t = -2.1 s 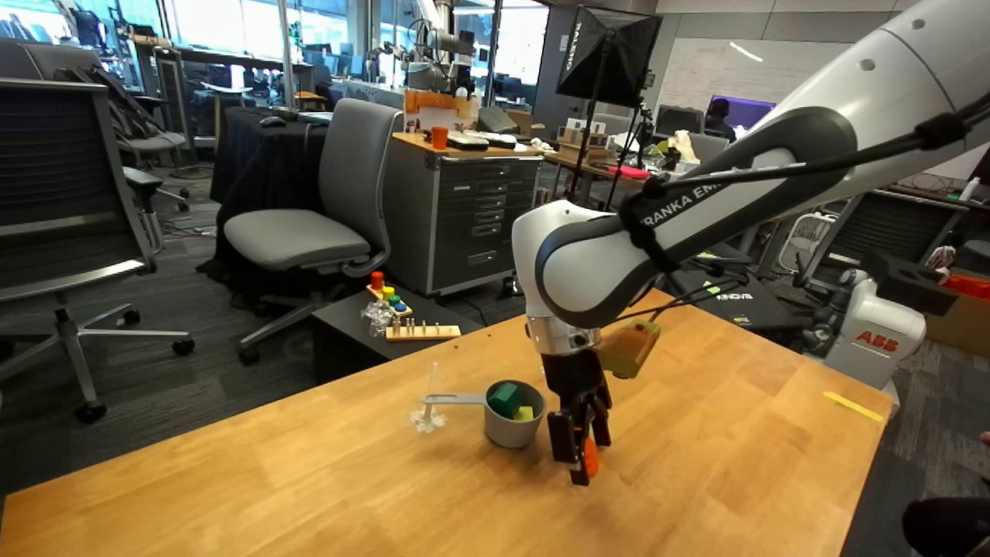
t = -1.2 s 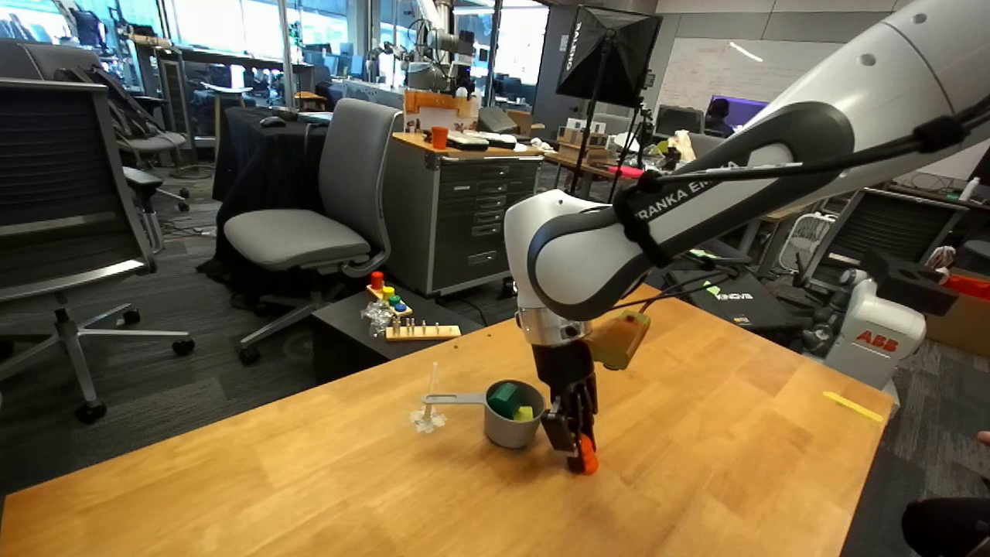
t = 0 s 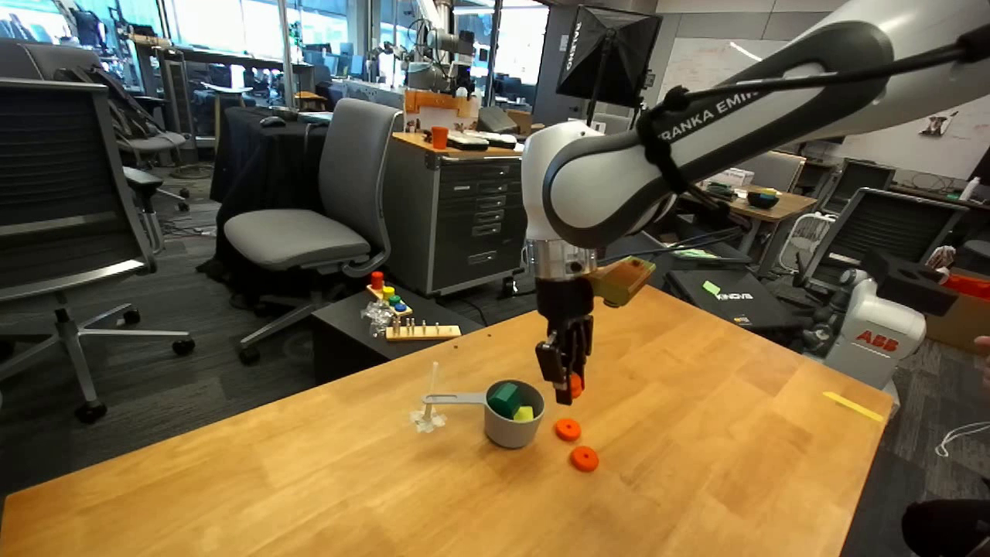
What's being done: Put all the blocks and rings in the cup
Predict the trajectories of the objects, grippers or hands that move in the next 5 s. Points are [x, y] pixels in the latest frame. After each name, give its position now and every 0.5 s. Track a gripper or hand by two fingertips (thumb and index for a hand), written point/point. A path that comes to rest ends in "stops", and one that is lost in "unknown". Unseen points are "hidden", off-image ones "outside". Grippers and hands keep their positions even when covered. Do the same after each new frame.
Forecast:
orange ring: [569, 385] [556, 367] [541, 374] [531, 387] [529, 400] [529, 404] [529, 404] [529, 404] [529, 404] [526, 401] [521, 396]
human hand: [975, 340]/[987, 353] [949, 354]/[961, 373] [935, 369]/[947, 389] [929, 370]/[942, 395] [942, 364]/[954, 387] outside outside outside [971, 413]/[982, 441] [968, 413]/[979, 440] [962, 412]/[975, 439]
gripper: [578, 390]/[567, 403] [561, 362]/[549, 373] [548, 376]/[535, 387] [538, 389]/[524, 400] [544, 379]/[513, 402] [558, 371]/[524, 393] [591, 382]/[558, 405] [608, 396]/[576, 422] [611, 399]/[581, 426] [601, 409]/[572, 437] [585, 411]/[557, 442]

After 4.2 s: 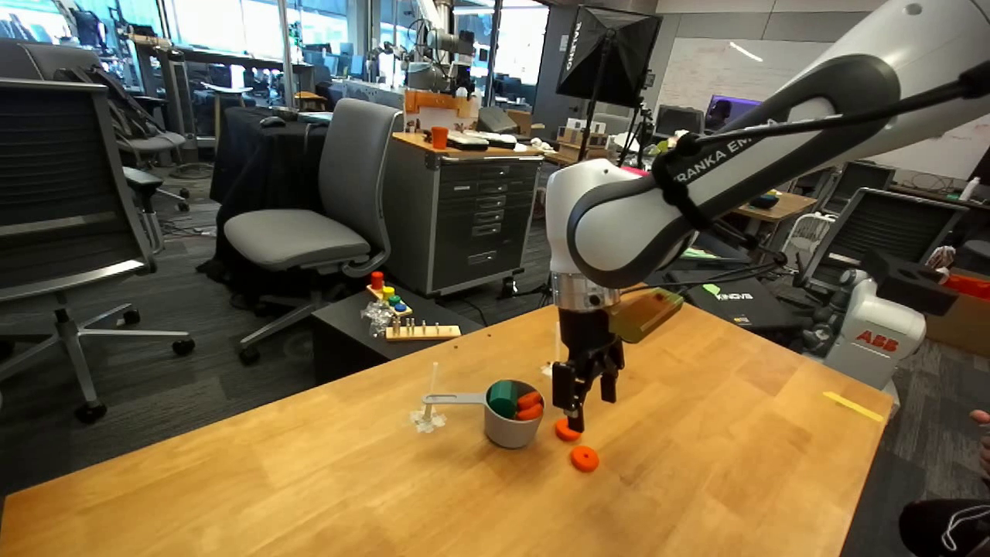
gripper: [609, 401]/[579, 430] [594, 410]/[565, 439] [579, 414]/[552, 442] [564, 419]/[553, 430] [574, 410]/[551, 433] [581, 412]/[550, 441] [582, 414]/[549, 442] [583, 415]/[549, 444] [582, 418]/[547, 446] [584, 422]/[548, 449] [578, 431]/[559, 446]

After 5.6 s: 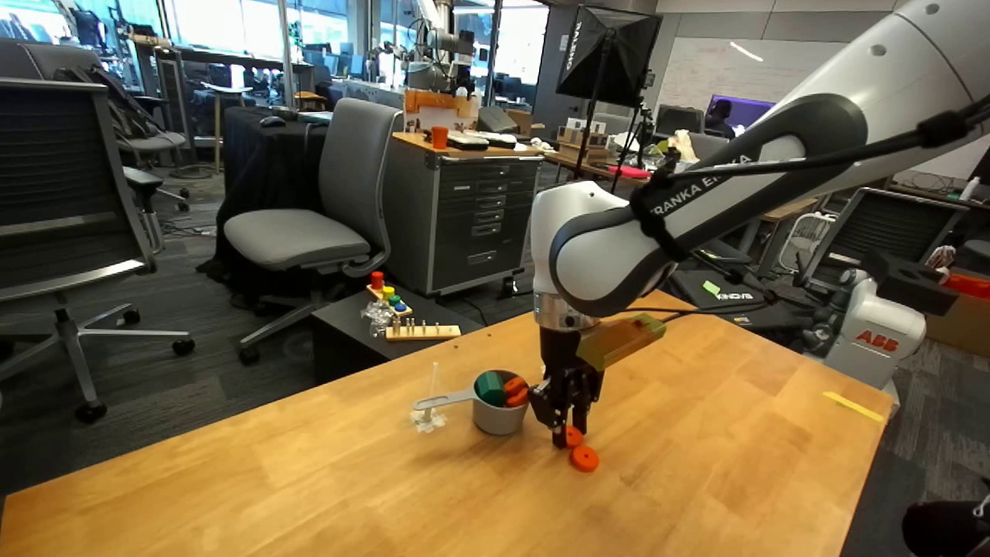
grey measuring cup: [495, 402] [495, 402] [495, 402] [495, 402] [495, 402] [495, 402] [496, 404] [497, 410] [471, 417] stops
green block: [490, 388] [490, 388] [490, 388] [490, 388] [490, 388] [490, 390] [492, 391] [498, 402] [467, 402] stops
orange ring: [515, 390] [515, 390] [515, 390] [515, 390] [515, 390] [516, 392] [518, 395] [514, 395] [476, 386] stops
orange ring: [569, 436] [559, 397] [553, 376] [546, 357] [527, 369] [512, 379] [514, 386] [520, 399] [516, 464] [513, 476] [517, 477]
human hand: outside outside outside [940, 356]/[945, 374] [923, 361]/[930, 380] [919, 360]/[931, 382] outside outside outside outside outside
gripper: [579, 432]/[562, 444] [570, 397]/[551, 406] [560, 353]/[540, 360] [556, 352]/[537, 359] [537, 368]/[518, 375] [521, 371]/[497, 381] [532, 366]/[489, 383] [568, 400]/[526, 422] [604, 416]/[563, 442] [623, 413]/[582, 439] [638, 418]/[601, 446]

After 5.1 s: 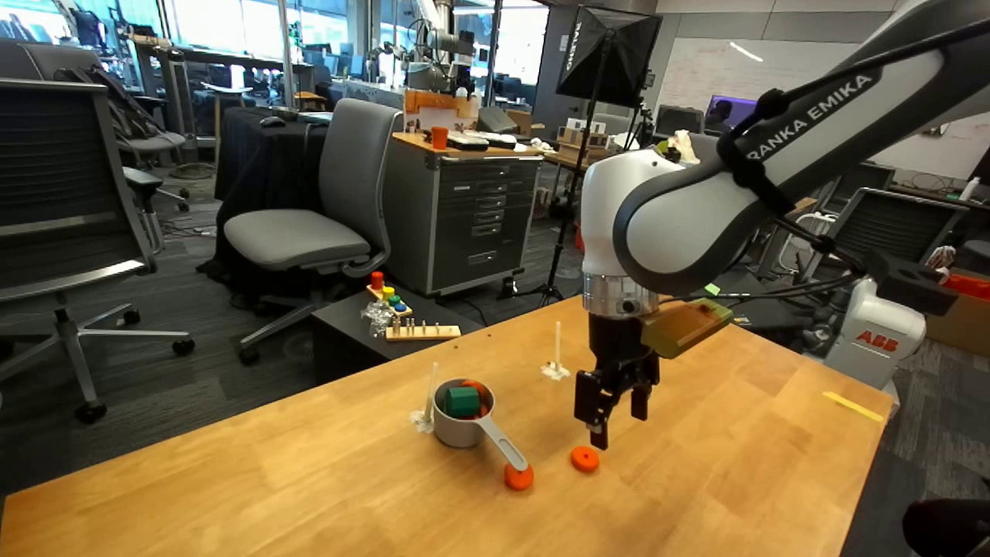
orange ring: [585, 458] [585, 458] [585, 458] [589, 459] [594, 459] [596, 460] [596, 460] [596, 461] [593, 447] [576, 389] [552, 363]
gripper: [638, 418]/[601, 446] [630, 425]/[595, 453] [607, 436]/[572, 466] [590, 442]/[572, 457] [590, 441]/[573, 454] [603, 434]/[567, 463] [608, 447]/[571, 476] [603, 453]/[582, 470] [604, 453]/[587, 466] [586, 388]/[567, 396] [561, 340]/[542, 346]

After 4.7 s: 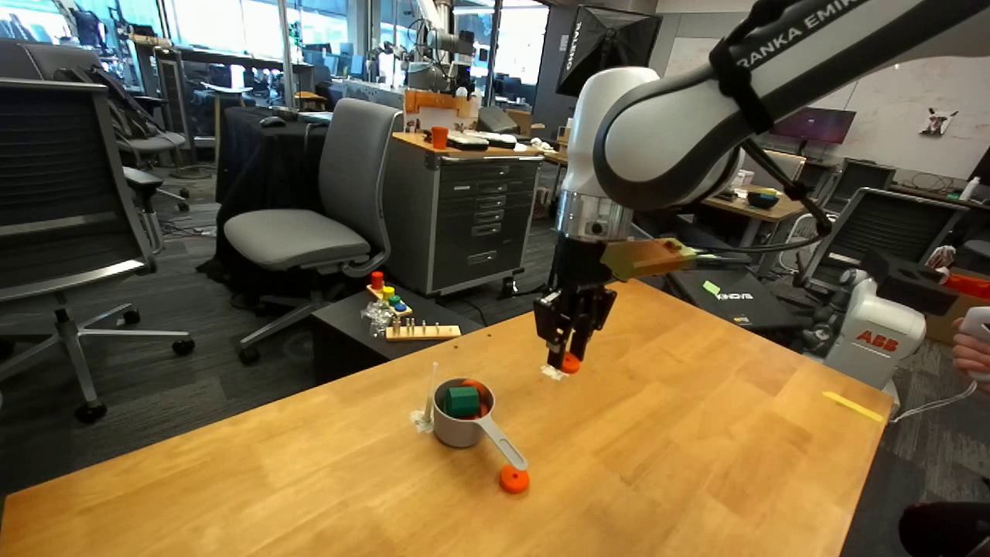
grey measuring cup: [467, 418] [467, 418] [467, 418] [467, 418] [467, 418] [472, 419] [485, 421] [490, 425] [478, 424] stops
green block: [461, 401] [461, 401] [461, 401] [461, 401] [461, 401] [469, 404] [491, 414] [493, 417] [467, 407] [473, 410] [475, 412]
orange ring: [568, 362] [538, 364] [507, 365] [497, 381] [488, 397] [486, 407] [500, 408] [503, 411] [489, 405] stops
human hand: [956, 323]/[956, 340] [937, 344]/[940, 360] [919, 364]/[925, 381] [936, 371]/[944, 390] [952, 379]/[963, 400] [964, 384]/[976, 407] outside outside [951, 320]/[959, 342] outside outside
gripper: [575, 359]/[557, 366] [547, 335]/[527, 340] [518, 363]/[498, 368] [497, 382]/[476, 387] [493, 387]/[461, 395] [521, 388]/[475, 401] [563, 408]/[521, 428] [565, 409]/[525, 435] [550, 384]/[509, 408] [537, 334]/[493, 352] [532, 330]/[486, 346]

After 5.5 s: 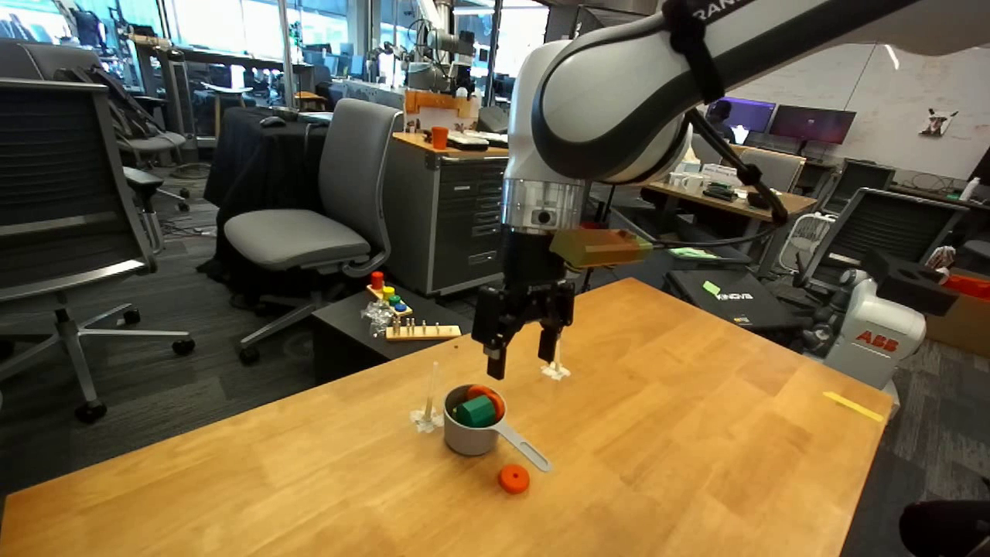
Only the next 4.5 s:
grey measuring cup: [478, 422] [478, 422] [478, 422] [478, 422] [478, 422] [478, 422] [476, 423] [472, 419] [470, 407] [470, 399]
green block: [475, 412] [475, 412] [475, 412] [475, 412] [475, 412] [475, 412] [472, 412] [468, 407] [466, 396] [467, 388]
yellow block: [458, 413] [458, 413] [458, 413] [458, 413] [458, 413] [458, 413] [456, 412] [454, 407] [452, 396] [453, 388]
orange ring: [480, 398] [480, 398] [480, 398] [480, 398] [480, 398] [480, 398] [477, 397] [474, 391] [472, 381] [473, 374]
orange ring: [490, 402] [490, 402] [490, 402] hidden hidden hidden [487, 401] [483, 396] [481, 386] [483, 379]
gripper: [544, 359]/[498, 376] [564, 382]/[519, 401] [564, 391]/[519, 412] [548, 407]/[502, 434] [551, 418]/[505, 447] [550, 439]/[504, 470] [530, 452]/[507, 468] [522, 448]/[510, 456] [516, 435]/[504, 442] [517, 424]/[505, 431]

